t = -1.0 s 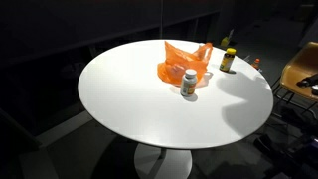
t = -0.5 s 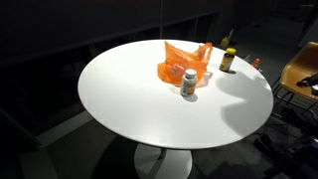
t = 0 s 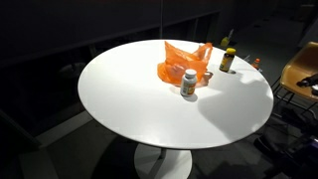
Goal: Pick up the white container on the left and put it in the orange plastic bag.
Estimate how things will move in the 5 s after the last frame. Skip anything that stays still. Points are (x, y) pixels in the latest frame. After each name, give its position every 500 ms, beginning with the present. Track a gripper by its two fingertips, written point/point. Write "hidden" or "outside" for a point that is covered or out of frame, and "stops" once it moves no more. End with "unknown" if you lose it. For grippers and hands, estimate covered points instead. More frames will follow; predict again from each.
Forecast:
white pill bottle: (189, 83) (189, 83) (189, 83) (189, 83) (189, 83) (189, 83) (189, 83) (189, 83) (189, 83) (189, 81) (190, 69)
gripper: outside (302, 2)/(301, 3) (260, 22)/(254, 23) (235, 40)/(224, 44) (230, 45)/(219, 48) (225, 52)/(214, 58) (209, 59)/(198, 66) (195, 67)/(184, 76) (192, 72)/(182, 82) (190, 72)/(185, 77) (193, 60)/(187, 64)

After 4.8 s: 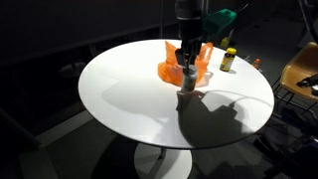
white pill bottle: (190, 79) (192, 55) (195, 33) (197, 38) (195, 47) (193, 55) (193, 61) (192, 62) stops
gripper: (191, 67)/(186, 72) (195, 45)/(189, 48) (200, 24)/(193, 25) (202, 28)/(195, 29) (198, 38)/(192, 39) (197, 47)/(191, 48) (197, 50)/(192, 52) (200, 45)/(188, 47) (205, 32)/(193, 34) (227, 21)/(214, 25) (255, 13)/(237, 17)

